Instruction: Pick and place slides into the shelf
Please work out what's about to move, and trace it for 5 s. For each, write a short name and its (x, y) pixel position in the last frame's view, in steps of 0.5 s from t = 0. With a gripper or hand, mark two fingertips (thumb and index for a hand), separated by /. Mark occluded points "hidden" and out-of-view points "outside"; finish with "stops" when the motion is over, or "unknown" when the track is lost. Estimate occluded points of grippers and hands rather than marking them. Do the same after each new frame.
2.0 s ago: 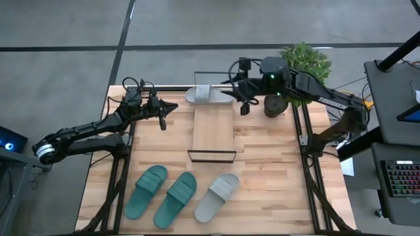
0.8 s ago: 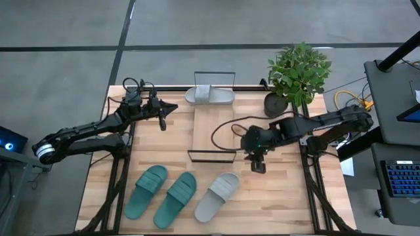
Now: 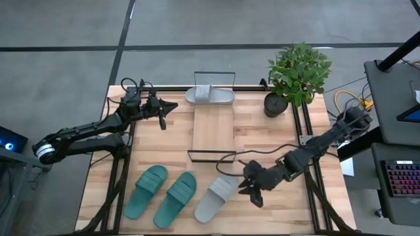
light gray slide sandal: (217, 197) (217, 197) (215, 198) (214, 197) (214, 197) (214, 198) (213, 199) (208, 194) (204, 172) (209, 141) (217, 121)
robot's right gripper: (238, 191)/(239, 187) (232, 194)/(235, 185) (229, 195)/(231, 187) (226, 193)/(227, 185) (227, 195)/(228, 187) (227, 197)/(227, 192) (227, 195)/(227, 195) (224, 195)/(224, 195) (219, 173)/(219, 172) (225, 144)/(225, 144) (233, 123)/(233, 123)

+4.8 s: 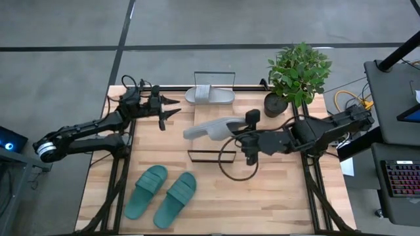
light gray slide sandal: (216, 128) (219, 110) (219, 104) (219, 100) (218, 99) (218, 98) (207, 74) (201, 61) (203, 62) (205, 65) (206, 68)
robot's left gripper: (179, 102)/(180, 108) (181, 101)/(180, 113) (194, 100)/(192, 110) (204, 100)/(203, 110) (207, 100)/(206, 104) (204, 96)/(204, 98) (195, 81)/(196, 82) (193, 72)/(193, 73) (196, 73)/(195, 74) (198, 79)/(197, 79) (200, 78)/(199, 79)
robot's right gripper: (231, 132)/(231, 132) (233, 117)/(233, 117) (234, 110)/(234, 110) (234, 107)/(234, 107) (232, 111)/(232, 111) (232, 108)/(232, 106) (236, 103)/(239, 95) (227, 120)/(228, 112) (220, 113)/(221, 109) (215, 111)/(213, 108) (211, 95)/(213, 90)

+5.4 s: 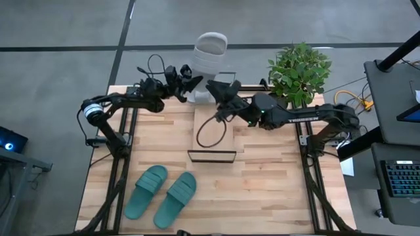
light gray slide sandal: (208, 65) (209, 64) (211, 62) (216, 61) (220, 67) (220, 94) (218, 105) stops
robot's left gripper: (201, 74)/(201, 75) (203, 74)/(203, 75) (204, 75)/(204, 76) (206, 79)/(205, 82) (193, 81)/(188, 92) (172, 85)/(173, 98) (174, 87)/(176, 99) (186, 84)/(184, 97) (194, 88)/(190, 100) (195, 92)/(190, 104) (197, 92)/(195, 100)
robot's right gripper: (207, 85)/(208, 81) (203, 70)/(204, 66) (210, 62)/(210, 59) (212, 59)/(212, 59) (221, 59)/(221, 59) (223, 78)/(223, 78) (209, 92)/(209, 92) stops

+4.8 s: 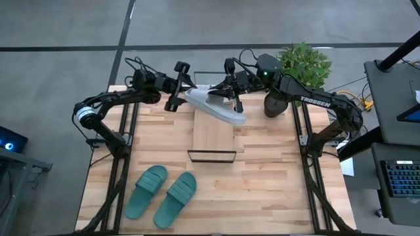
light gray slide sandal: (215, 106) (215, 105) (215, 104) (214, 96) (212, 87) (212, 81) (211, 79) (211, 78) (208, 75) (205, 71) (204, 84)
robot's left gripper: (196, 89)/(192, 101) (196, 97)/(196, 98) (195, 97)/(195, 98) (193, 93)/(193, 94) (191, 89)/(191, 89) (190, 83)/(190, 84) (190, 81)/(189, 82) (189, 80)/(189, 81) (187, 79)/(187, 79) (186, 80)/(186, 80) (185, 88)/(186, 89)
robot's right gripper: (209, 91)/(209, 91) (209, 91)/(209, 91) (210, 92)/(209, 88) (218, 81)/(220, 70) (234, 72)/(237, 61) (238, 76)/(240, 66) (240, 75)/(243, 66) (241, 76)/(244, 67) stops

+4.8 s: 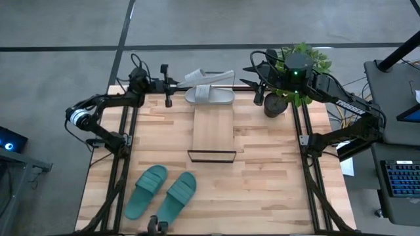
light gray slide sandal: (205, 79) (203, 91) (203, 111) (205, 110) (206, 109) (207, 110) (208, 111) stops
human hand: outside (142, 227)/(136, 229) (142, 232)/(136, 232) (148, 230)/(140, 228) (152, 229)/(143, 225) (155, 228)/(146, 225) (155, 228)/(146, 226) (153, 229)/(144, 227) (149, 232)/(138, 228) (147, 232)/(136, 229) (146, 233)/(135, 231)
robot's left gripper: (186, 85)/(186, 86) (183, 95)/(183, 95) (184, 111)/(183, 111) (186, 111)/(186, 111) (189, 111)/(189, 111) (191, 109)/(191, 111) (191, 108)/(190, 113) (189, 107)/(189, 114) (187, 103)/(187, 111) stops
robot's right gripper: (240, 79)/(243, 70) (240, 79)/(243, 70) (240, 80)/(243, 71) (240, 81)/(242, 73) (240, 82)/(242, 73) (239, 84)/(241, 75) (238, 85)/(241, 77) stops

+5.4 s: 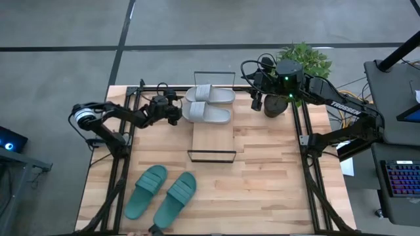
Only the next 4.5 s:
robot's left gripper: (183, 97)/(184, 107) (176, 95)/(178, 106) (177, 94)/(180, 105) (181, 94)/(184, 105) (173, 88)/(178, 97) (182, 112)/(182, 113) stops
robot's right gripper: (239, 87)/(241, 78) (239, 88)/(241, 80) (239, 89)/(241, 81) (240, 90)/(241, 82) (240, 91)/(241, 82) (238, 106)/(239, 99) (235, 121)/(234, 118) (229, 129)/(229, 129) (225, 131)/(225, 131) (226, 125)/(226, 125)

